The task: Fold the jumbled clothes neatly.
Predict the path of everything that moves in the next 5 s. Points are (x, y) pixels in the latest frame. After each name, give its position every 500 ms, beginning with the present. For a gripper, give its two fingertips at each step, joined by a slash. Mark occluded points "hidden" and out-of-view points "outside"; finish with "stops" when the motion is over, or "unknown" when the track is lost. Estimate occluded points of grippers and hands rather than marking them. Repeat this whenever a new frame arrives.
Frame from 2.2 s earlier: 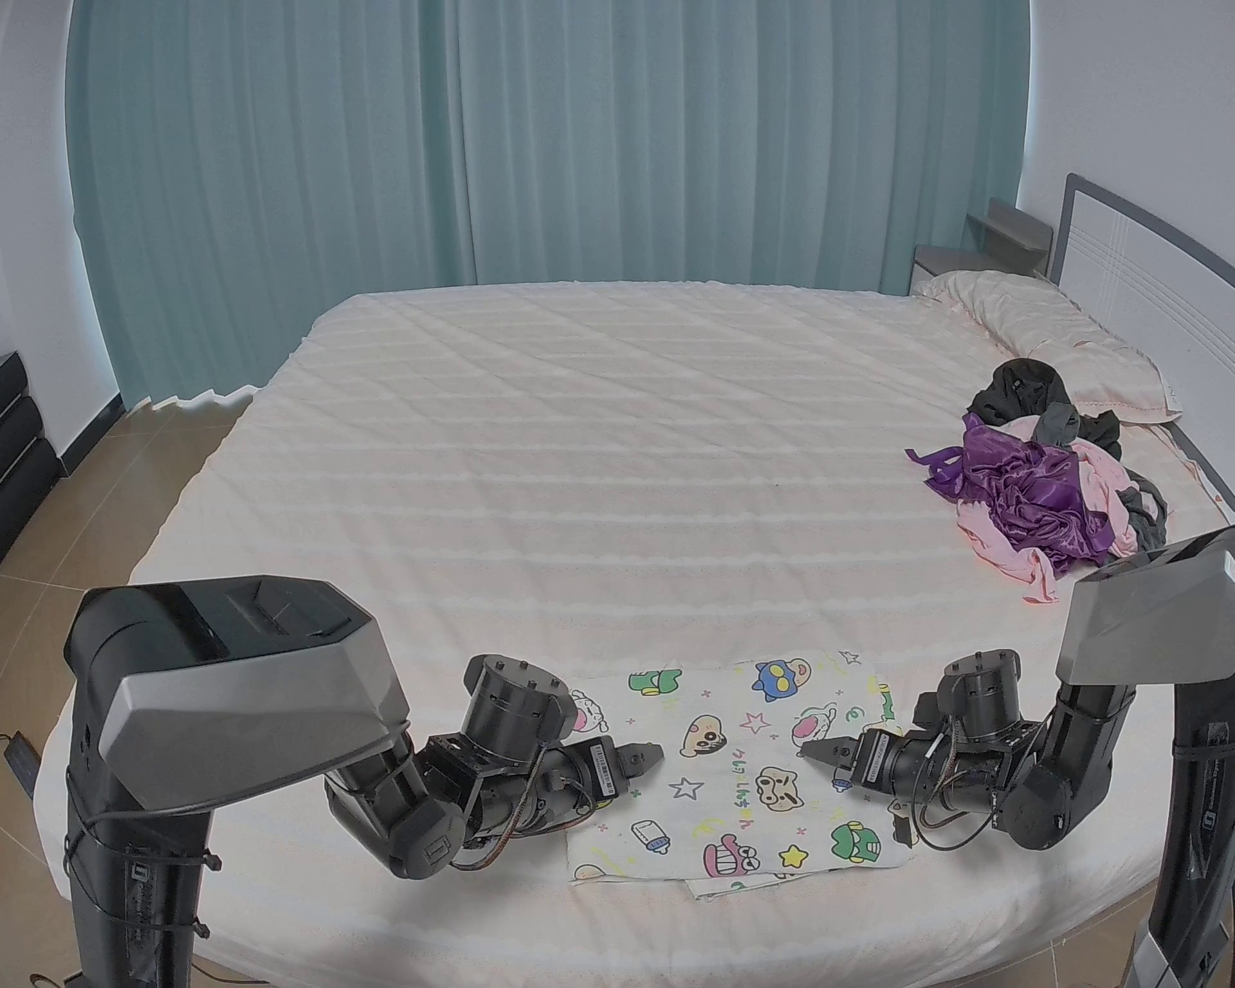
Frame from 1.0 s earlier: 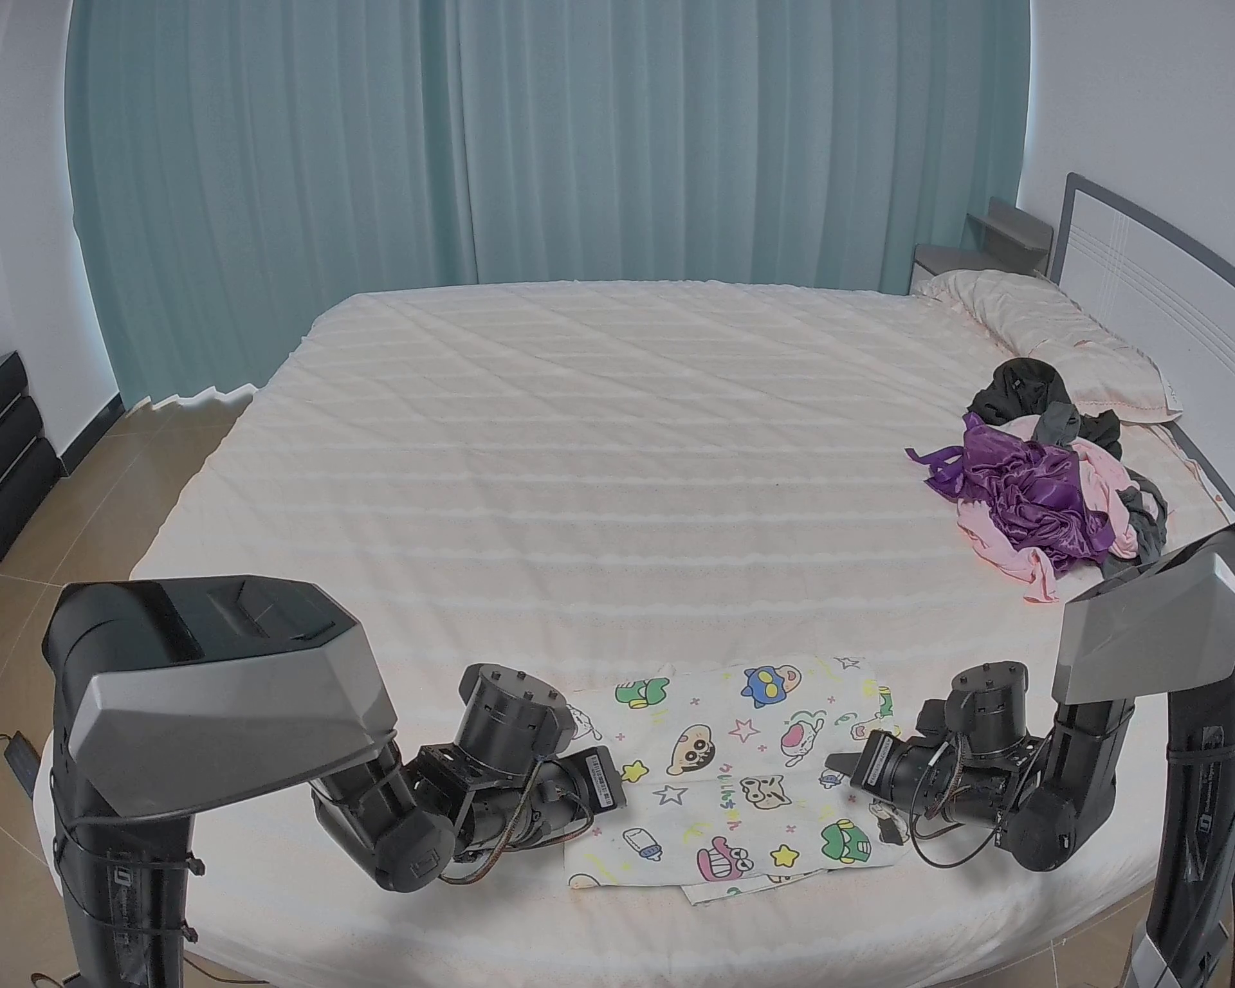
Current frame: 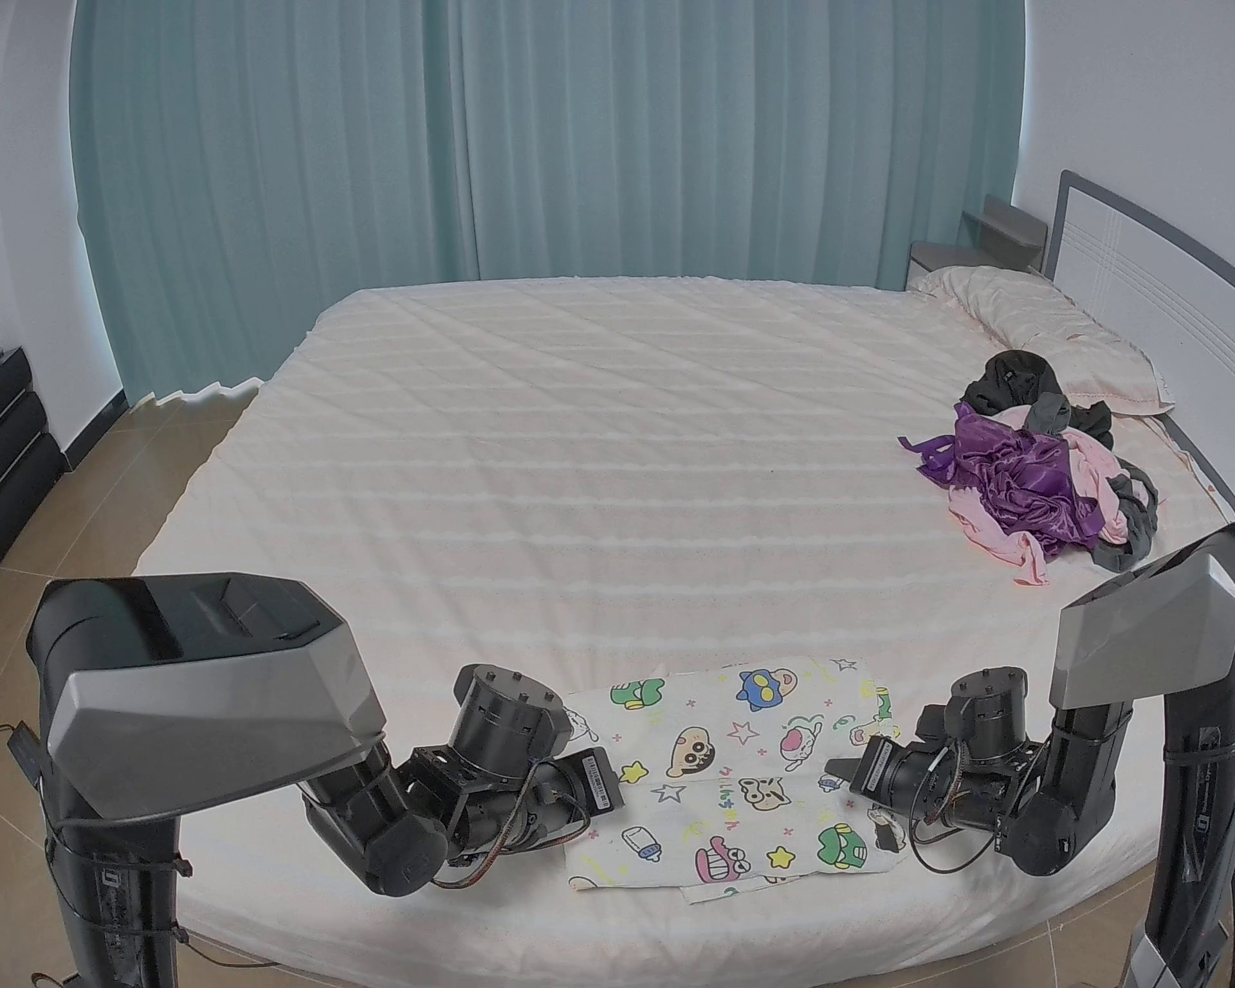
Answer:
robot's left gripper: (596, 779)/(606, 776) (597, 774)/(607, 771) (593, 771)/(602, 767) (593, 761)/(602, 757) (593, 750)/(602, 746) (565, 766)/(622, 741) (512, 757)/(586, 705) (504, 734)/(572, 677) (503, 714)/(571, 652) (556, 749)/(628, 685) (568, 797)/(647, 743)
robot's right gripper: (836, 762)/(840, 764) (836, 759)/(840, 761) (839, 753)/(843, 755) (842, 745)/(846, 747) (846, 738)/(849, 740) (830, 731)/(866, 750) (856, 778)/(916, 791) (863, 830)/(888, 831) (888, 844)/(890, 844) (859, 834)/(923, 834) (863, 815)/(925, 817)

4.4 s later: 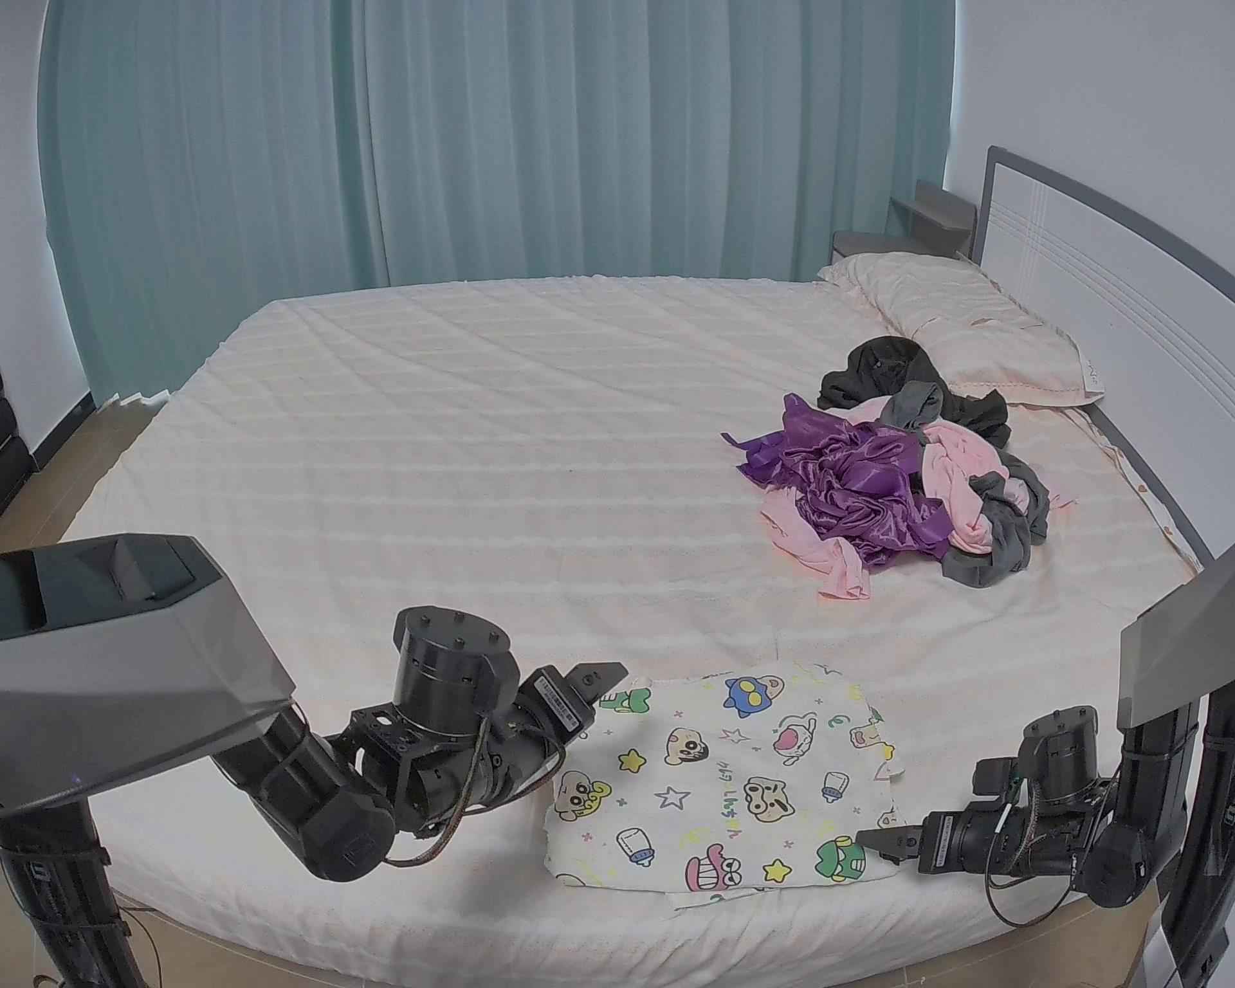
robot's left gripper: (547, 735)/(618, 671) (569, 790)/(647, 734) (559, 791)/(640, 742) (555, 776)/(634, 725) (556, 786)/(636, 737) (555, 790)/(635, 742) (555, 790)/(635, 743) (511, 731)/(589, 680) (325, 586)/(402, 521) (110, 599)/(174, 544) (31, 725)/(84, 695)
robot's right gripper: (862, 835)/(919, 834) (863, 814)/(925, 816) (868, 797)/(929, 801) (849, 698)/(908, 711) (805, 653)/(861, 681) (833, 673)/(836, 674) (843, 660)/(846, 662) (860, 609)/(912, 646) (997, 542)/(1047, 581) (1128, 627)/(1168, 647) (1140, 802)/(1181, 786)

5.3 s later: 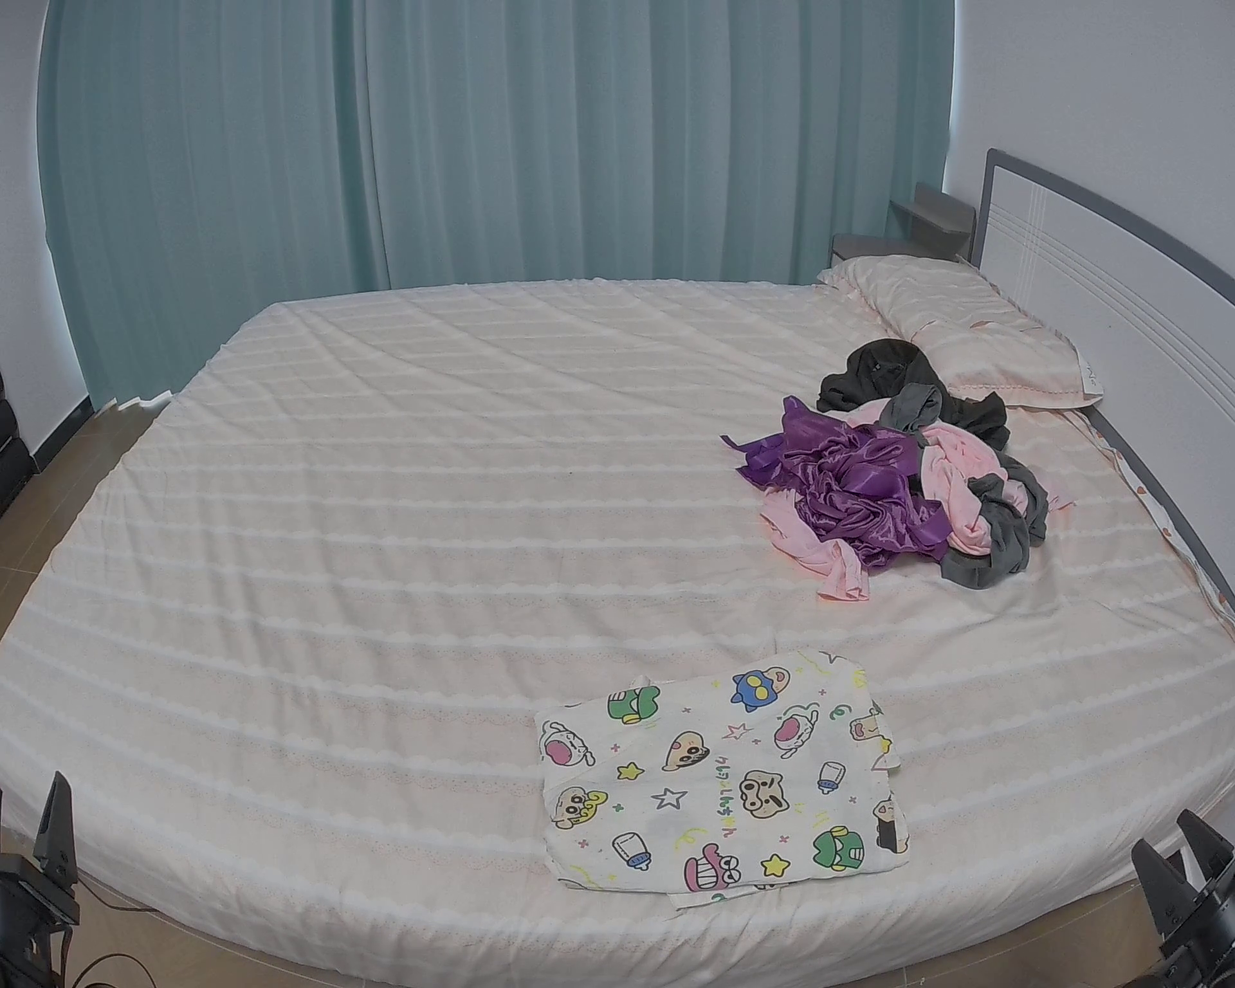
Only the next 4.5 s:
robot's left gripper: (2, 786)/(64, 777) outside/(38, 805) outside/(40, 811) (63, 814)/(153, 862) (55, 811)/(142, 859) outside/(70, 817) (2, 817)/(66, 814) (49, 819)/(131, 856) stops
robot's right gripper: (1140, 840)/(1181, 814) (1164, 830)/(1229, 786) (1152, 845)/(1220, 792) (1107, 916)/(1171, 824) (1128, 880)/(1191, 808) (1158, 835)/(1223, 789) stops

